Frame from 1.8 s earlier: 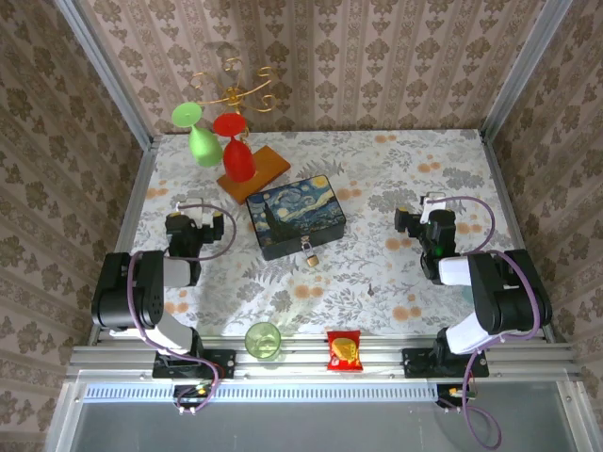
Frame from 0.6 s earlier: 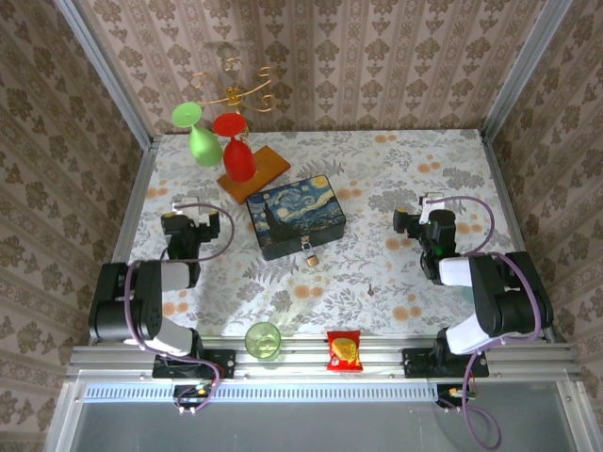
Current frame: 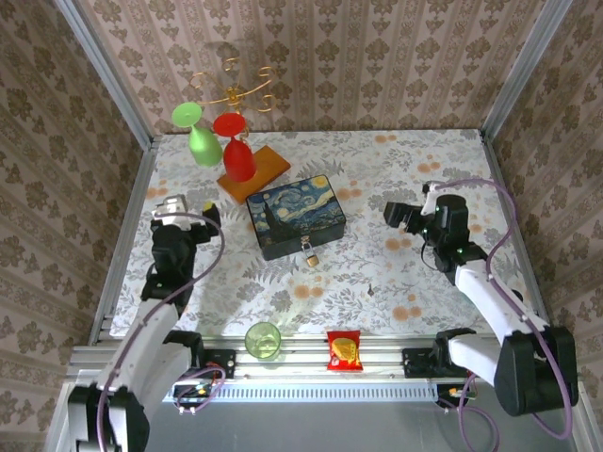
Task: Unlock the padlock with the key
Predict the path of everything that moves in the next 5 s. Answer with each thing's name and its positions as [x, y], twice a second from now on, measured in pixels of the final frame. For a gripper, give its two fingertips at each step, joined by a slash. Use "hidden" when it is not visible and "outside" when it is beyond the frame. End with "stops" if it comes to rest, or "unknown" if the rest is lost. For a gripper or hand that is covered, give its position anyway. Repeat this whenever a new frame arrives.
small metal key: [370, 290] [370, 290] hidden hidden hidden hidden hidden [339, 251] [342, 247] [346, 238] [350, 230]
robot's left gripper: [172, 211]/[208, 204] [256, 230]/[285, 235] [299, 242]/[328, 250] [306, 248]/[334, 253] [309, 248]/[336, 252] [333, 262]/[350, 253] [348, 253]/[351, 235] [347, 241]/[347, 227] [346, 236]/[346, 229] [347, 235]/[347, 235] [351, 215]/[351, 215]
robot's right gripper: [389, 204]/[419, 207] [369, 268]/[394, 269] [369, 295]/[381, 295] [372, 293]/[380, 293] [366, 285]/[367, 285] [367, 267]/[368, 267] [349, 251]/[349, 250] [342, 252]/[342, 252] [346, 256]/[347, 256] [347, 259]/[349, 258] [353, 233]/[360, 232]

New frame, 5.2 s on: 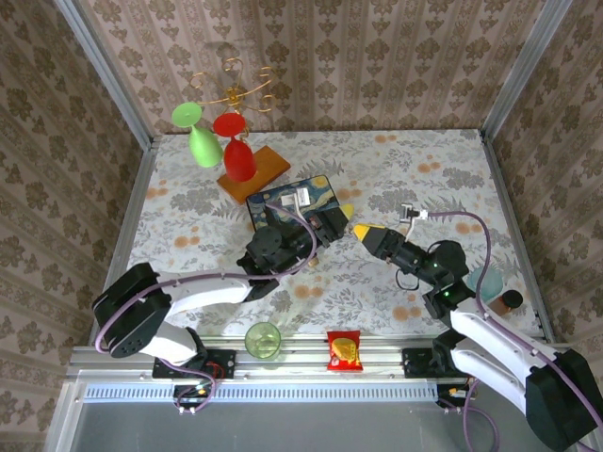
small metal key: [351, 227] [349, 227] [347, 227] [346, 227] [349, 228] [354, 235] [357, 247] [361, 252] [364, 256] stops
robot's left gripper: [352, 207]/[352, 207] [353, 207]/[353, 207] [350, 208]/[351, 208] [350, 208]/[350, 208] [351, 210]/[352, 210] [285, 203]/[309, 204] [284, 249]/[307, 250] [298, 256]/[316, 256] [300, 253]/[314, 252] [306, 253]/[314, 252] [310, 253]/[310, 253]
robot's right gripper: [356, 227]/[357, 226] [349, 227]/[347, 226] [346, 229]/[346, 228] [349, 231]/[349, 230] [350, 232]/[350, 232] [357, 241]/[357, 241] [359, 250]/[360, 250] [364, 258]/[364, 258] [365, 260]/[366, 260] stops

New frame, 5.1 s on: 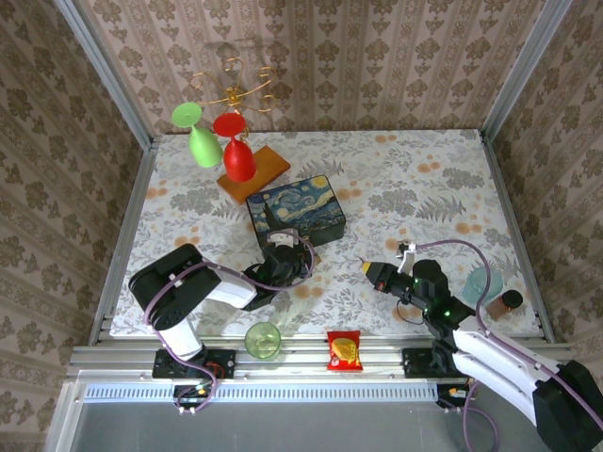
small metal key: [362, 261] [347, 262] [326, 257] [325, 257] [325, 257] [326, 256] [327, 258] [329, 260] [330, 263] [331, 264] [328, 256]
robot's right gripper: [364, 265]/[365, 265] [348, 266]/[348, 266] [328, 262]/[328, 262] [329, 260]/[329, 260] [329, 262]/[329, 262] [327, 259]/[328, 259] [331, 263]/[331, 263] [331, 264]/[332, 264] [334, 266]/[334, 266] [334, 266]/[334, 267] [330, 259]/[331, 260]

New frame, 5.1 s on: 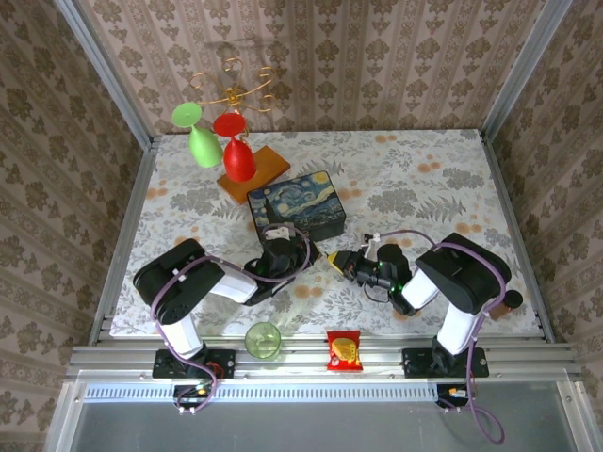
Starry Night tin box: [296, 211] [294, 206] [293, 202] [293, 202] [294, 201] [295, 201] [296, 200] [297, 200] stops
brass padlock: [317, 251] [317, 246] [318, 243] [318, 242] [318, 241] [318, 241] stops
robot's left gripper: [315, 247]/[317, 246] [315, 240]/[317, 238] [316, 238]/[317, 237] [316, 238]/[317, 237] [316, 236]/[317, 234] [317, 236]/[318, 234] [317, 235]/[319, 233] stops

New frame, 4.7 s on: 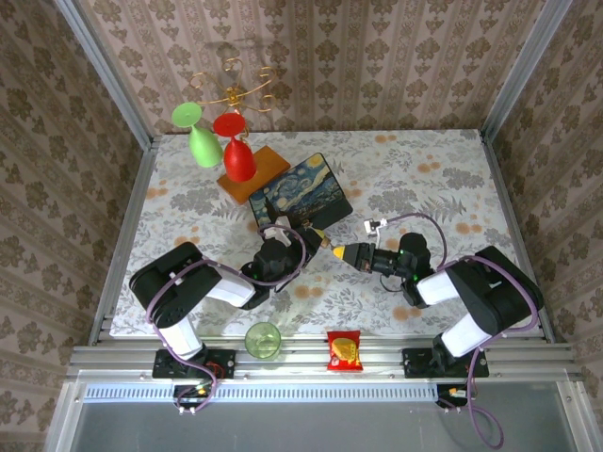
Starry Night tin box: [301, 198] [301, 198] [301, 198] [303, 197] [303, 197] [303, 197] [304, 197] [305, 197] [307, 199] [310, 203] [313, 207]
brass padlock: [322, 239] [322, 239] [322, 239] [324, 238] [325, 238] [325, 238] [326, 239] [327, 239] [328, 242] [329, 247] [328, 251]
small metal key: [332, 248] [332, 248] [332, 249] [332, 248] [333, 247] [333, 247] [334, 246] [336, 246] [339, 246] [341, 250] [345, 259]
robot's left gripper: [322, 234]/[323, 233] [322, 234]/[323, 233] [322, 234]/[323, 233] [323, 232]/[324, 231] [324, 233]/[325, 231] [324, 233]/[325, 231] [324, 233]/[325, 232] [326, 234]/[327, 232] [326, 233]/[327, 232] [327, 242]/[328, 241] [327, 247]/[329, 246]
robot's right gripper: [335, 251]/[335, 251] [335, 251]/[335, 251] [335, 253]/[335, 253] [335, 252]/[335, 253] [336, 251]/[336, 251] [336, 250]/[336, 250] [336, 251]/[336, 251] [336, 251]/[337, 251] [343, 248]/[343, 248] [345, 254]/[345, 255] [347, 261]/[347, 261]

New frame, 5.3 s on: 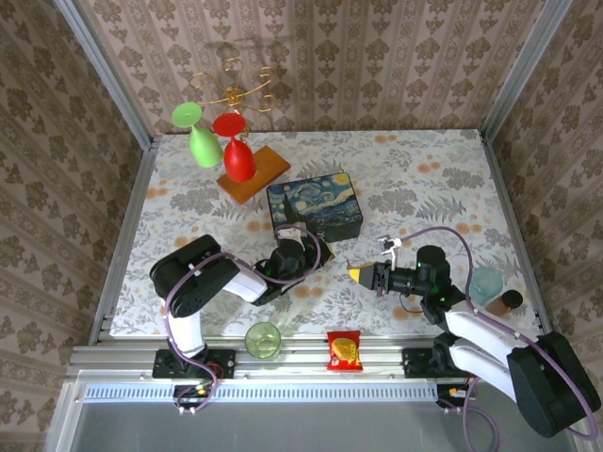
small metal key: [349, 266] [344, 265] [340, 265] [337, 262] [336, 259] [336, 252] [337, 246] [337, 240] [337, 237] [336, 237] hidden
robot's left gripper: [328, 248]/[329, 247] [321, 252]/[330, 248] [322, 236]/[332, 231] [335, 244]/[341, 240] [337, 244]/[339, 242] [336, 243]/[336, 243] [335, 232]/[335, 232] [337, 224]/[337, 224] [337, 222]/[337, 222] [334, 221]/[338, 221] [301, 228]/[326, 226]
robot's right gripper: [350, 271]/[350, 271] [347, 278]/[347, 277] [344, 276]/[344, 276] [337, 264]/[338, 264] [337, 264]/[338, 264] [338, 263]/[340, 260] [343, 254]/[346, 247] [339, 244]/[340, 240] [338, 239]/[338, 238] [339, 237]/[339, 237] [349, 256]/[350, 256]

